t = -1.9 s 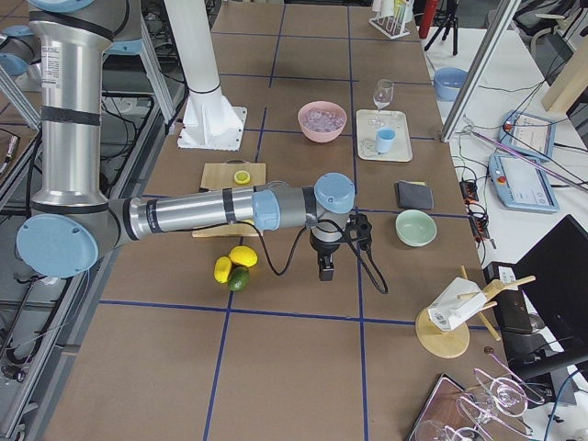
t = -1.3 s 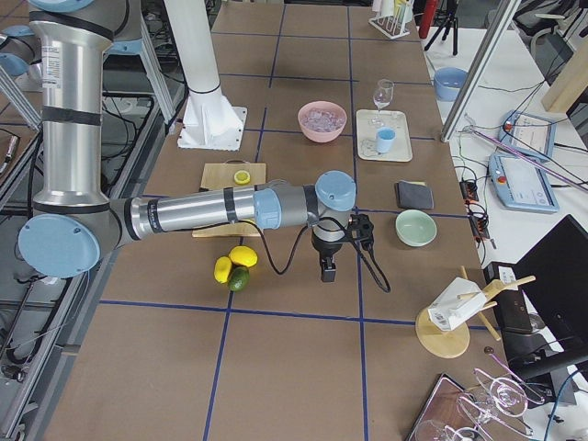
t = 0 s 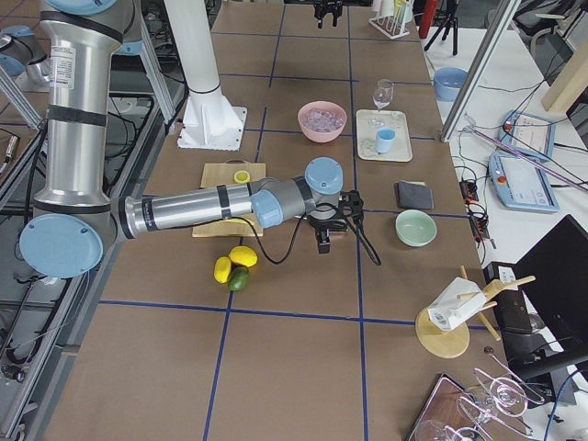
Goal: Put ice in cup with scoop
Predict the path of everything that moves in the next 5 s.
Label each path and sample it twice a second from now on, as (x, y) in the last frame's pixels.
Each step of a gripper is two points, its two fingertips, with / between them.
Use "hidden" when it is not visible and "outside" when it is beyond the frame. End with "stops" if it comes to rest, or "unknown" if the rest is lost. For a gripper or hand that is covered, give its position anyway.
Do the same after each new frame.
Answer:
metal ice scoop: (322, 219) (322, 219) (322, 219) (322, 219) (322, 219) (322, 219) (322, 219) (322, 219) (322, 211) (322, 197) (322, 182)
robot's left gripper: (333, 29)/(319, 30) (331, 59)/(314, 57) (326, 87)/(307, 85) (328, 101)/(309, 102) (327, 108)/(308, 110) stops
robot's right gripper: (318, 221)/(322, 248) (313, 210)/(315, 237) (305, 197)/(306, 223) (300, 189)/(301, 214) (294, 187)/(294, 211) (290, 188)/(289, 210) (287, 195)/(285, 215) (290, 203)/(286, 222) (290, 211)/(287, 225) (289, 216)/(288, 220) (288, 196)/(288, 201)

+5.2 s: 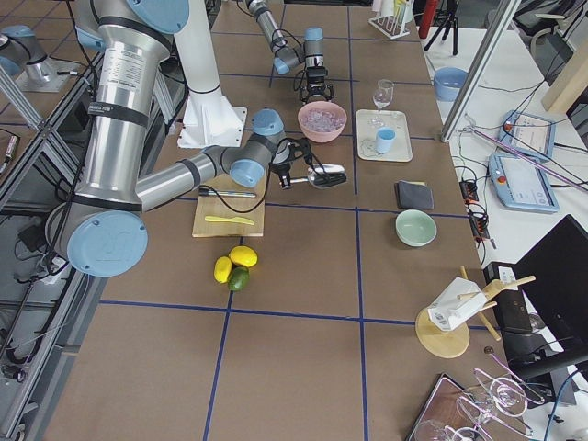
metal ice scoop: (322, 176) (318, 151) (314, 126) (310, 118) (307, 118) (308, 119) (310, 120) (310, 121) (311, 122) (314, 125) (315, 125)
robot's right gripper: (287, 184)/(288, 189) (282, 164)/(286, 167) (288, 141)/(291, 144) (289, 122)/(293, 124) (287, 122)/(291, 124) (291, 118)/(296, 120) (294, 118)/(299, 119) (295, 120)/(299, 121) (295, 125)/(300, 126) (294, 134)/(299, 135) (292, 137)/(297, 139)

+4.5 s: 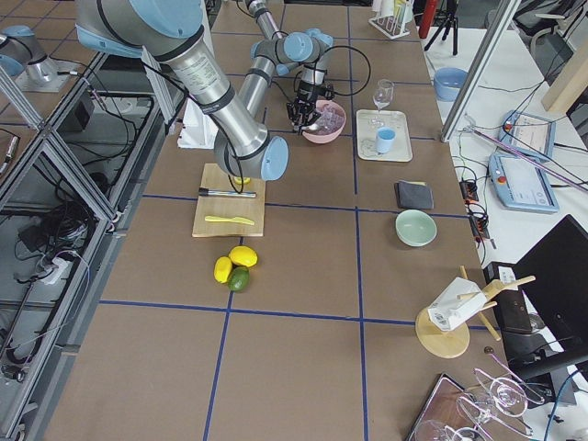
metal ice scoop: (314, 125) (315, 125) (317, 125) (318, 124) (320, 122) (320, 121) (320, 120) (321, 113) (336, 116) (356, 122) (366, 126)
robot's right gripper: (294, 133)/(299, 135) (292, 137)/(297, 139) (292, 137)/(297, 140) (291, 137)/(295, 140) (291, 138)/(295, 141) (292, 138)/(296, 141) (292, 136)/(296, 139) (294, 131)/(297, 134) (306, 136)/(309, 139) (326, 137)/(329, 140) (337, 135)/(340, 138)

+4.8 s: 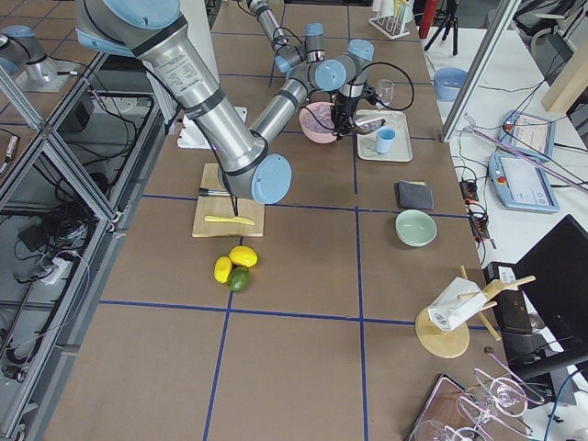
metal ice scoop: (366, 125) (366, 127) (366, 128) (365, 130) (363, 134) (361, 138) (353, 154) (338, 181) (324, 204) (317, 208) (315, 210)
robot's left gripper: (331, 106)/(312, 108) (331, 106)/(311, 108) (330, 106)/(311, 108) (330, 106)/(311, 109) (330, 107)/(311, 109) (330, 106)/(311, 108) (331, 105)/(312, 107) (332, 99)/(313, 99) (340, 87)/(321, 88) (344, 78)/(325, 80) (344, 58)/(327, 62)
robot's right gripper: (335, 136)/(338, 140) (336, 135)/(339, 138) (339, 131)/(342, 134) (342, 132)/(346, 134) (345, 128)/(349, 130) (336, 133)/(339, 135) (319, 157)/(320, 160) (306, 183)/(306, 187) (286, 206)/(285, 210) (278, 209)/(278, 213) (276, 212)/(275, 216)

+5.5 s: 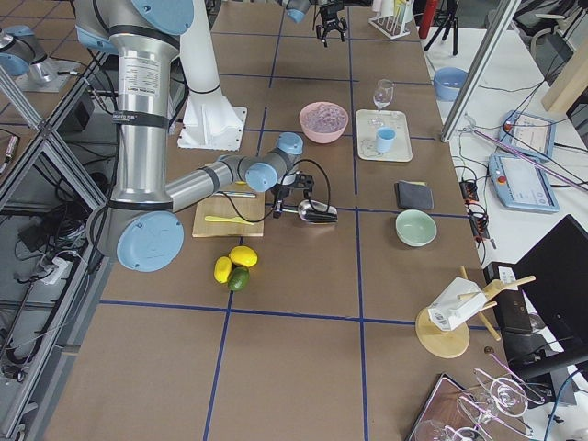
robot's left gripper: (342, 45)/(326, 50) (337, 26)/(324, 33) (332, 10)/(324, 19) outside/(321, 6) outside outside outside outside outside stops
robot's right gripper: (276, 211)/(275, 217) (281, 198)/(279, 215) (297, 192)/(293, 213) (302, 216)/(298, 239) (305, 249)/(303, 276) (304, 262)/(303, 292) (301, 261)/(302, 292) (297, 261)/(297, 292) (295, 258)/(297, 288) (295, 254)/(298, 283) (296, 254)/(300, 284)

